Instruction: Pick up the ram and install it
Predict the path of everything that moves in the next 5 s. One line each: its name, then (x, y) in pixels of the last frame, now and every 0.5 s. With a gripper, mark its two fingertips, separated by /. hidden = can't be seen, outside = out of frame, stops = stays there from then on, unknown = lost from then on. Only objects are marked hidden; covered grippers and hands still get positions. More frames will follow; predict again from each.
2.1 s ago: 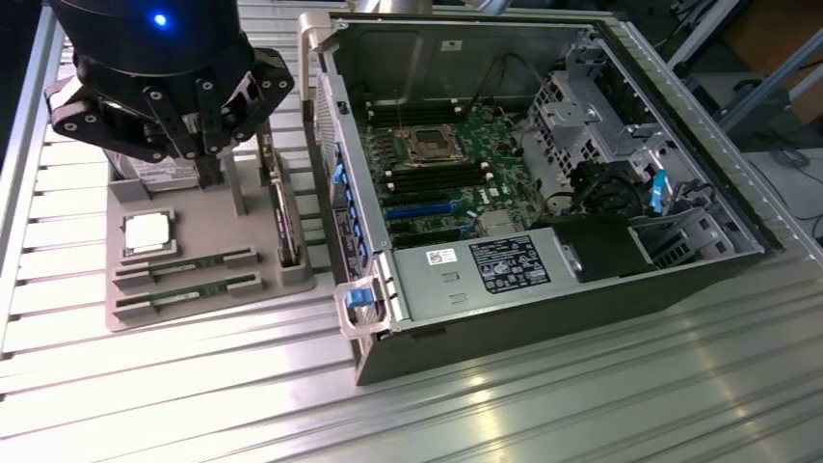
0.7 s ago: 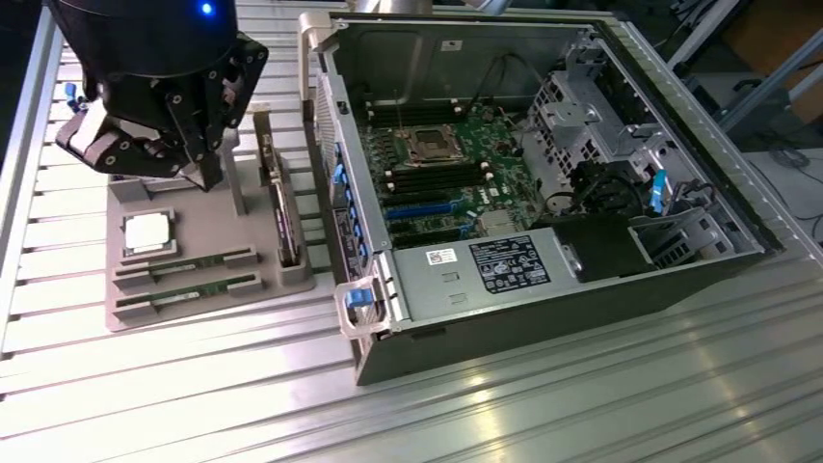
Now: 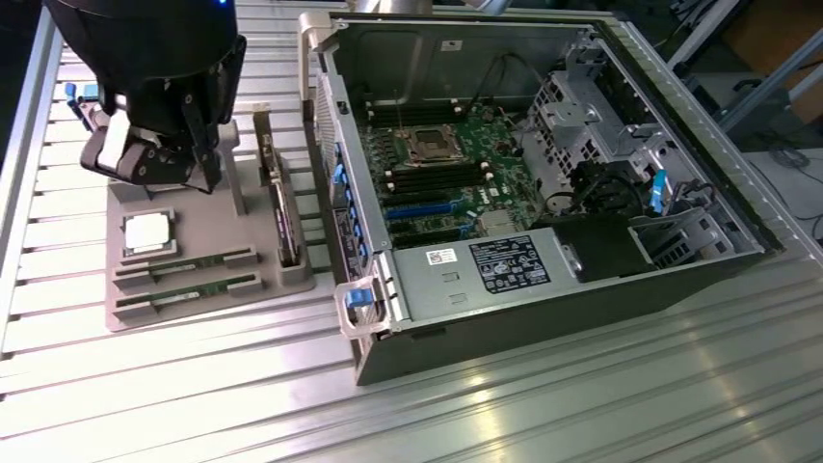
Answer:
gripper: (202, 174)/(202, 175) (201, 177)/(201, 177) (200, 178)/(200, 178) (200, 180)/(200, 180) (200, 181)/(200, 181) (199, 175)/(201, 187) (195, 173)/(199, 195) (183, 187)/(186, 209) (177, 196)/(180, 218) (179, 201)/(182, 223) (181, 206)/(184, 228)

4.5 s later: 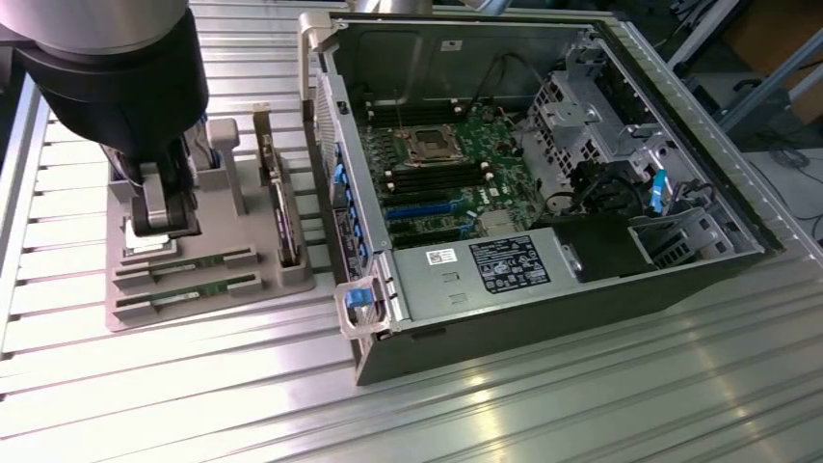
gripper: (179, 201)/(182, 223) (181, 206)/(184, 228) (184, 213)/(187, 234) (182, 219)/(185, 239) (177, 223)/(179, 243) (170, 228)/(173, 249) (173, 235)/(175, 255) (173, 239)/(176, 259) (174, 244)/(176, 264) (177, 251)/(179, 270) (179, 256)/(182, 275)

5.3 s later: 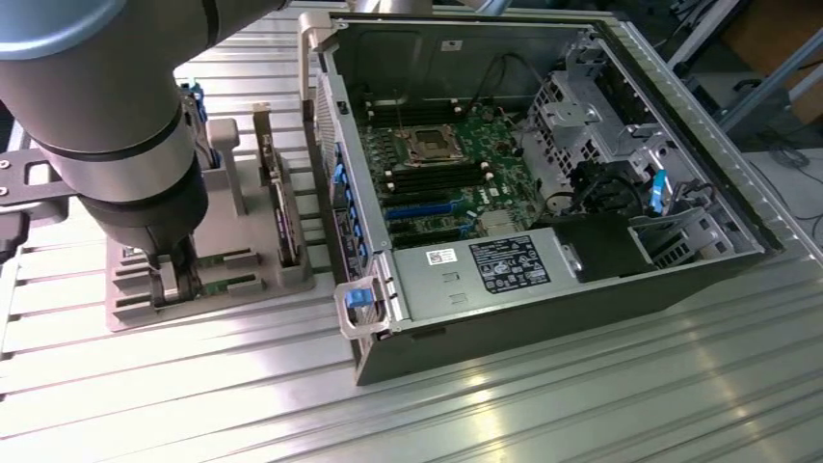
gripper: (181, 259)/(183, 278) (182, 263)/(184, 282) (184, 268)/(186, 286) (186, 272)/(188, 290) (184, 274)/(187, 292) (183, 274)/(186, 292) (184, 282)/(185, 285) (184, 282)/(185, 284) (184, 282)/(184, 283) (182, 278)/(182, 280) (181, 275)/(181, 277)

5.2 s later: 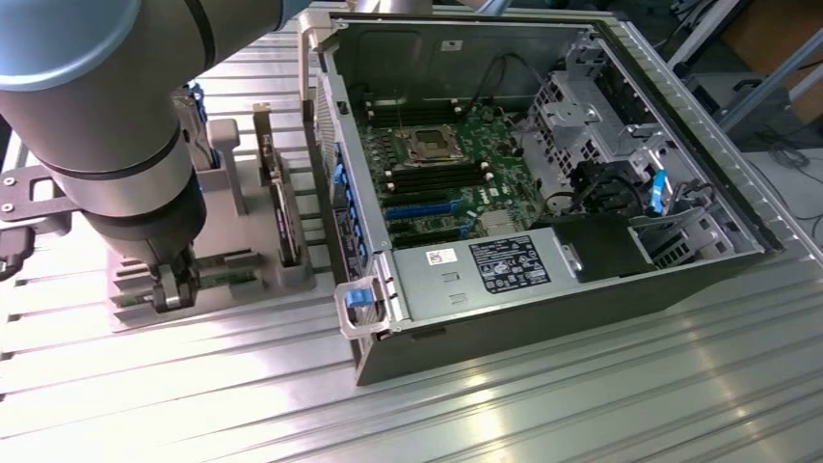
green RAM stick: (183, 288) (182, 282) (180, 278) (179, 277) (175, 271) (171, 266) (167, 260) (162, 254) (153, 243) (141, 226) (134, 210)
gripper: (180, 273)/(180, 275) (177, 268)/(178, 270) (176, 266)/(177, 268) (175, 264)/(176, 266) (173, 259)/(173, 261) (169, 253)/(170, 255) (165, 245)/(165, 247) (161, 238)/(161, 240) (154, 226)/(154, 228) (143, 207)/(144, 209) (131, 184)/(131, 187)

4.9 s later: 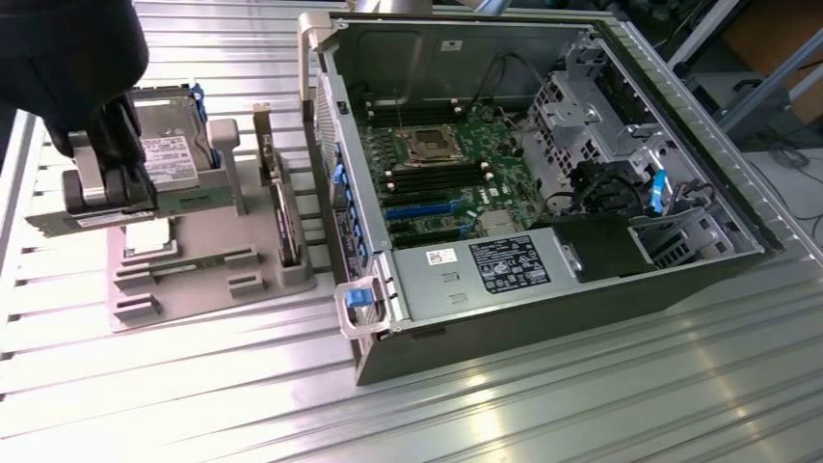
green RAM stick: (131, 211) (144, 206) (157, 201) (170, 196) (183, 191) (197, 189) (226, 187) (259, 184) (292, 182) (317, 180) (338, 178)
gripper: (133, 188)/(133, 190) (128, 180)/(129, 182) (137, 179)/(137, 181) (165, 177)/(166, 179) (189, 175)/(189, 177) (204, 174)/(205, 176) (232, 171)/(233, 174) (267, 169)/(268, 171) (302, 166)/(303, 168) (323, 164)/(323, 166) (349, 162)/(349, 164)

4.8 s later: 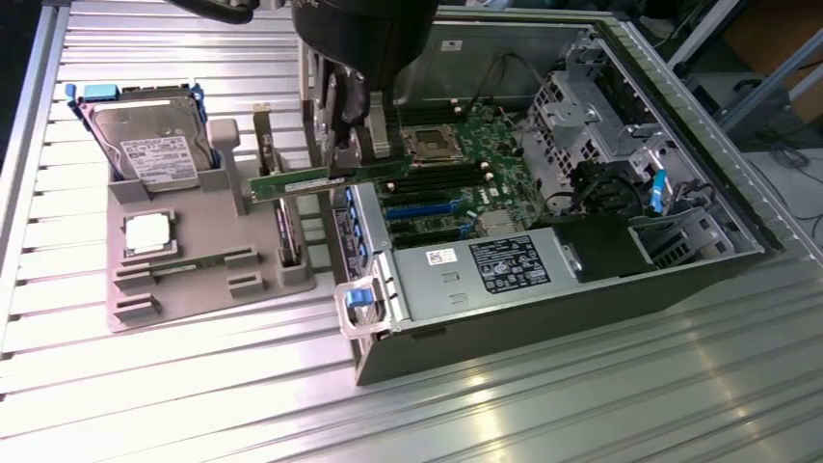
green RAM stick: (331, 179) (348, 177) (368, 175) (390, 172) (413, 170) (442, 167) (477, 164) (507, 159) (531, 155) (550, 146) (553, 130)
gripper: (339, 163)/(340, 165) (359, 161)/(360, 164) (377, 160)/(377, 162) (401, 158)/(402, 160) (421, 156)/(422, 159) (460, 153)/(461, 155) (492, 151)/(493, 153) (524, 148)/(525, 150) (545, 145)/(546, 147) (563, 135)/(564, 137) (564, 117)/(565, 118)

